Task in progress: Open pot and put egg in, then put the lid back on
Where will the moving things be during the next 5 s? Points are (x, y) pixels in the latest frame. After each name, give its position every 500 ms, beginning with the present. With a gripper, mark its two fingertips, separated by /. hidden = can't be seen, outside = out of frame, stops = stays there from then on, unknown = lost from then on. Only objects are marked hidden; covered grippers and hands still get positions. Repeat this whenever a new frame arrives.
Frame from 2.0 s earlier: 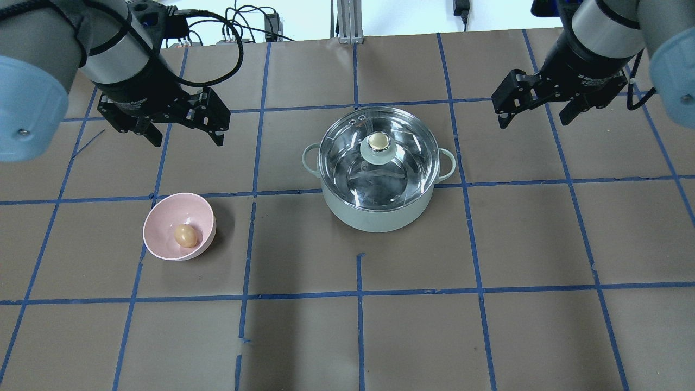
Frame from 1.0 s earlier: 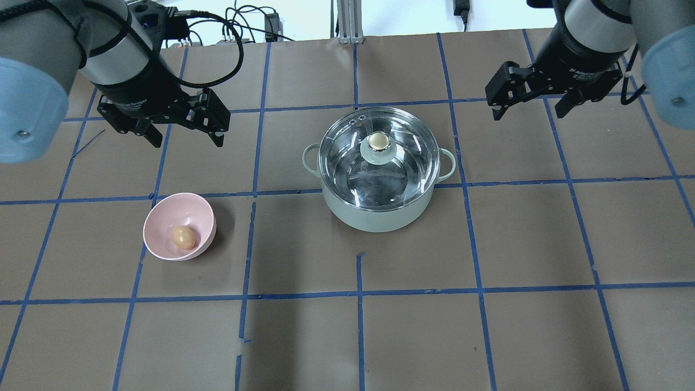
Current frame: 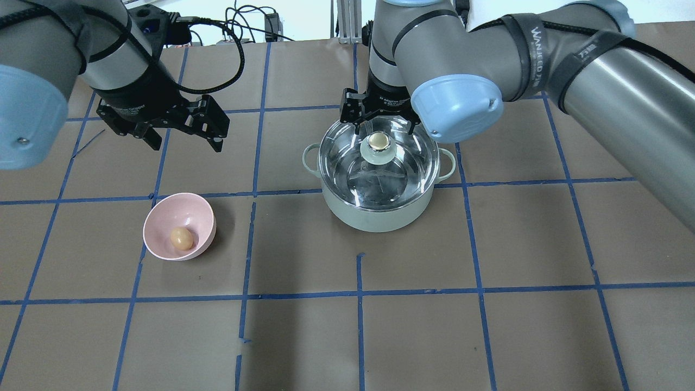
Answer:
glass pot lid with knob: (379, 157) (379, 157) (379, 157) (379, 157) (379, 157) (380, 157) (384, 153) (433, 130) (512, 119) (554, 124) (555, 132)
robot's left gripper: (162, 146)/(218, 147) (156, 145)/(212, 145) (140, 172)/(191, 172) (148, 203)/(191, 202) (160, 219)/(201, 218) (162, 231)/(201, 230) (165, 237)/(204, 236) (166, 238)/(205, 237) (163, 239)/(201, 237) (164, 241)/(202, 239) (171, 240)/(198, 239)
robot's right gripper: (360, 130)/(408, 131) (358, 142)/(404, 142) (358, 144)/(403, 145) (359, 144)/(401, 144) (365, 146)/(395, 147) (368, 146)/(392, 146) (372, 140)/(396, 140) (411, 117)/(438, 118) (503, 100)/(534, 100) (542, 107)/(575, 105) (543, 115)/(575, 113)

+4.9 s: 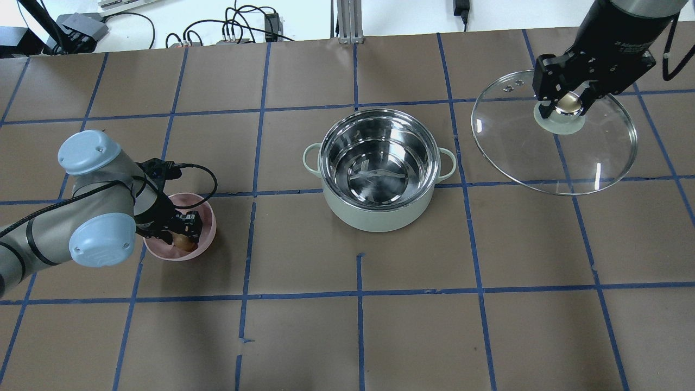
glass pot lid with knob: (555, 131) (552, 134) (550, 135) (549, 135) (549, 135) (548, 135) (548, 136) (548, 136) (548, 137) (547, 138) (531, 141)
brown egg: (185, 240) (185, 239) (184, 238) (177, 214) (182, 182) (232, 161) (287, 163) (341, 166) (371, 167) stops
robot's left gripper: (170, 241)/(199, 239) (175, 240)/(195, 239) (174, 239)/(194, 237) (167, 216)/(188, 214) (167, 187)/(190, 185) (242, 144)/(265, 142) (340, 141)/(362, 139) (362, 160)/(383, 160) (360, 169)/(381, 169) (355, 162)/(389, 163) (302, 140)/(350, 138)
robot's right gripper: (544, 114)/(575, 112) (541, 118)/(573, 116) (539, 117)/(571, 115) (540, 117)/(572, 115) (538, 117)/(570, 115) (538, 118)/(570, 116) (538, 119)/(570, 117) (538, 119)/(570, 118) (539, 119)/(570, 118) (537, 121)/(568, 119) (528, 127)/(559, 125)

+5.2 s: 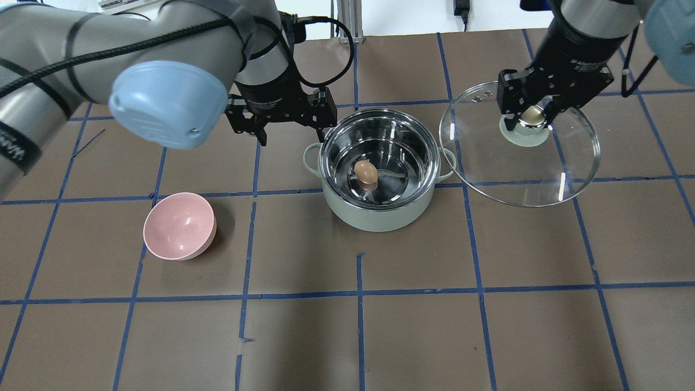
glass pot lid with knob: (520, 143) (444, 143) (393, 149) (376, 153) (377, 156) stops
robot's left gripper: (268, 141)/(320, 138) (231, 140)/(285, 139) (189, 136)/(243, 139) (182, 137)/(237, 140) stops
robot's right gripper: (508, 127)/(539, 125) (432, 127)/(461, 126) (378, 133)/(404, 133) (361, 137)/(387, 137) (365, 143)/(390, 142) (368, 150)/(392, 148) (367, 147)/(392, 145) (368, 147)/(392, 145) (367, 145)/(393, 143) (366, 142)/(397, 139) (412, 98)/(449, 99)

